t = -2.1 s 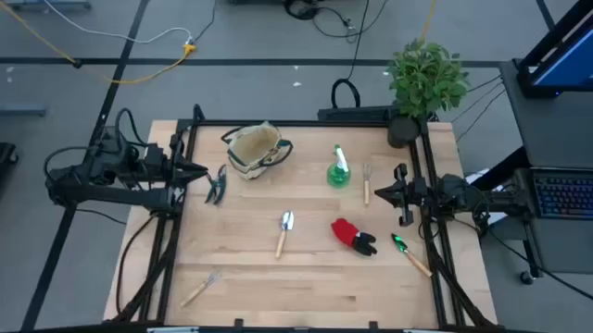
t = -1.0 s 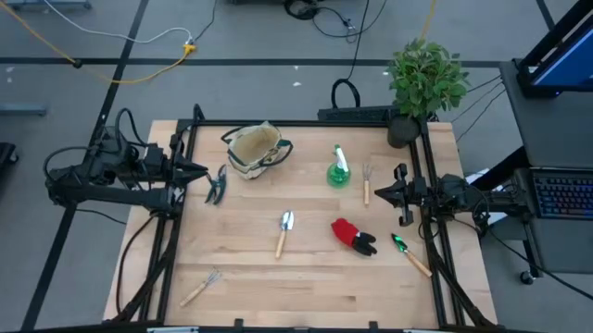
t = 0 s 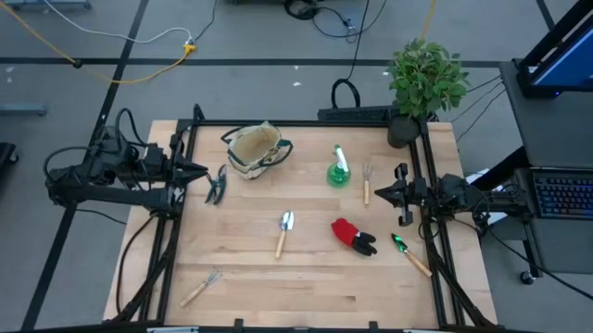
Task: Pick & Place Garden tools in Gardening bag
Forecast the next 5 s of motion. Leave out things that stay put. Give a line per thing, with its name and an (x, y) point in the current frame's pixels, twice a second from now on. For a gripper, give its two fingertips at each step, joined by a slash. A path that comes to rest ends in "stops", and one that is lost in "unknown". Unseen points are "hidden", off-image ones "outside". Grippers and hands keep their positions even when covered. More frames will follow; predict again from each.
green spray bottle: (339, 168) (339, 168) (339, 168) (339, 168) (339, 168) (339, 168) (339, 168) (339, 168) (339, 168) (330, 164) (304, 145)
robot's right gripper: (372, 196)/(372, 196) (376, 187)/(376, 187) (392, 177)/(392, 177) (377, 173)/(377, 172) (337, 169)/(339, 162) (331, 163)/(339, 152) (333, 159)/(343, 147) (332, 159)/(342, 149) (336, 156)/(338, 154) (326, 152)/(328, 150) (319, 129)/(321, 127)

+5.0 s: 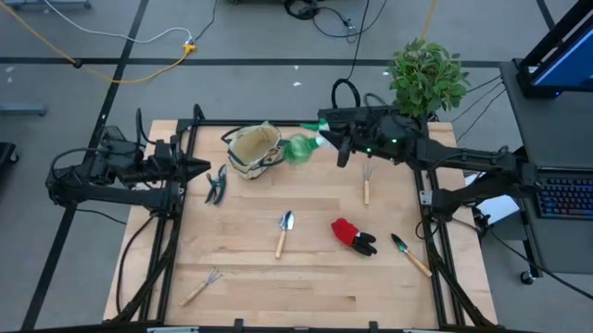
green spray bottle: (304, 145) (280, 123) (267, 123) (266, 135) (266, 140) stops
robot's right gripper: (319, 129)/(321, 127) (297, 115)/(298, 112) (271, 109)/(273, 106) (266, 126)/(267, 124) (269, 126)/(271, 124) (268, 129)/(270, 126) (268, 129)/(270, 126) (268, 130)/(270, 126) (267, 136)/(269, 131) (267, 132)/(272, 123) (280, 161)/(282, 149)

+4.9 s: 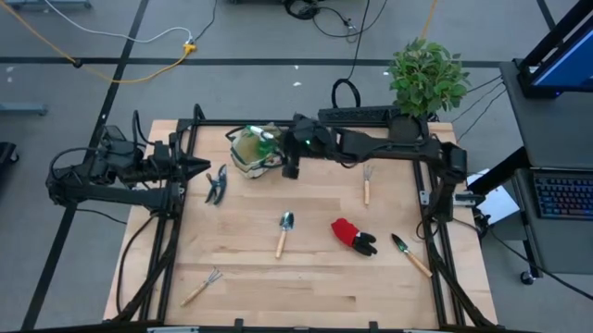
red and black gloves: (354, 237) (354, 237) (354, 237) (354, 237) (354, 237) (353, 237) (351, 236) (348, 236) (316, 209) (285, 181) (284, 177)
robot's left gripper: (212, 162)/(212, 166) (212, 166)/(212, 169) (212, 176)/(212, 179) (212, 177)/(211, 180) (212, 177)/(211, 180) (212, 177)/(211, 180) (212, 177)/(211, 180) (212, 177)/(211, 180) (212, 175)/(212, 178) (232, 168)/(232, 171) (259, 170)/(260, 172)
robot's right gripper: (273, 152)/(275, 140) (302, 195)/(301, 182) (312, 233)/(308, 220) (321, 245)/(321, 232) (339, 235)/(342, 224) (340, 236)/(345, 226) (338, 233)/(341, 228) (337, 227)/(337, 227) (306, 205)/(306, 205) (281, 165)/(281, 165) (281, 165)/(281, 165)

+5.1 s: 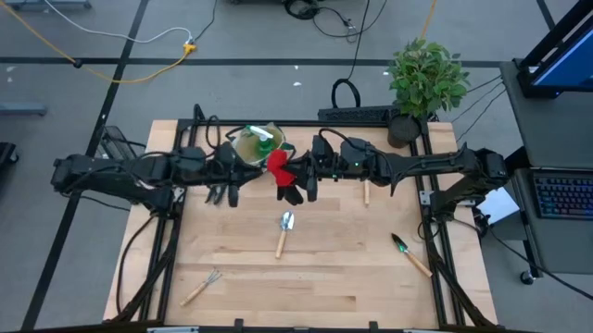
red and black gloves: (284, 177) (285, 177) (285, 176) (285, 175) (286, 177) (279, 171) (265, 151) (259, 144) (258, 155) (253, 166) (250, 170)
robot's left gripper: (262, 170)/(263, 172) (271, 169)/(272, 172) (271, 166)/(273, 180) (278, 159)/(279, 173) (284, 166)/(283, 173) (280, 167)/(279, 169) (260, 141)/(261, 142) (254, 137)/(255, 137) (253, 147)/(253, 146) (249, 159)/(249, 157) (247, 165)/(248, 162)

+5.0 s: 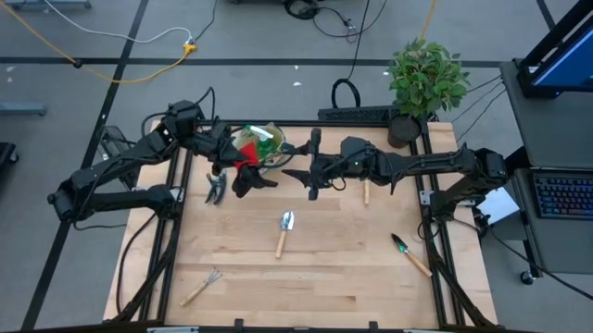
red and black gloves: (250, 170) (252, 170) (260, 175) (261, 173) (261, 172) (262, 168) (264, 159) (268, 134) (254, 127) (245, 138) (246, 141)
robot's left gripper: (247, 165)/(248, 162) (251, 164)/(251, 160) (263, 169)/(263, 166) (262, 163)/(262, 160) (262, 162)/(263, 159) (260, 155)/(257, 147) (253, 136)/(246, 134) (241, 111)/(236, 116) (228, 105)/(223, 114) (216, 102)/(210, 114) (216, 103)/(211, 114)
robot's right gripper: (281, 170)/(282, 154) (267, 172)/(269, 151) (260, 174)/(263, 151) (261, 170)/(264, 155) (263, 165)/(263, 162) (264, 163)/(265, 161) (264, 165)/(265, 163) (267, 144)/(268, 143) (247, 137)/(247, 136) (247, 147)/(248, 146) (248, 150)/(250, 148)

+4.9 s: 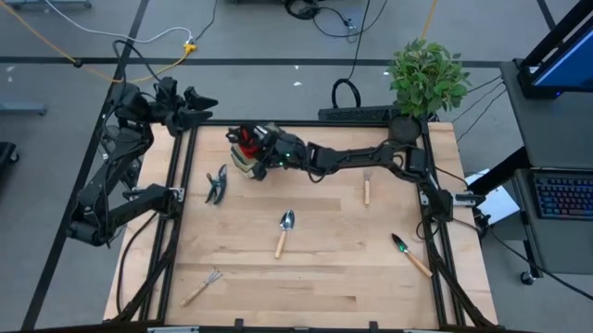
red and black gloves: (246, 142) (245, 140) (242, 140) (244, 144) (251, 149) (256, 152) stops
robot's left gripper: (216, 103)/(211, 114) (216, 103)/(210, 114) (216, 103)/(210, 114) (216, 103)/(210, 114) (217, 104)/(210, 115) (219, 132)/(206, 139) (223, 147)/(210, 151) (228, 149)/(215, 153) stops
robot's right gripper: (249, 150)/(250, 148) (248, 152)/(251, 147) (248, 155)/(254, 147) (250, 151)/(257, 142) (251, 149)/(258, 141) (254, 154)/(258, 145) (276, 158)/(276, 157) (318, 170)/(318, 170) (359, 178)/(360, 177) (368, 184)/(368, 184) (370, 186)/(365, 180)

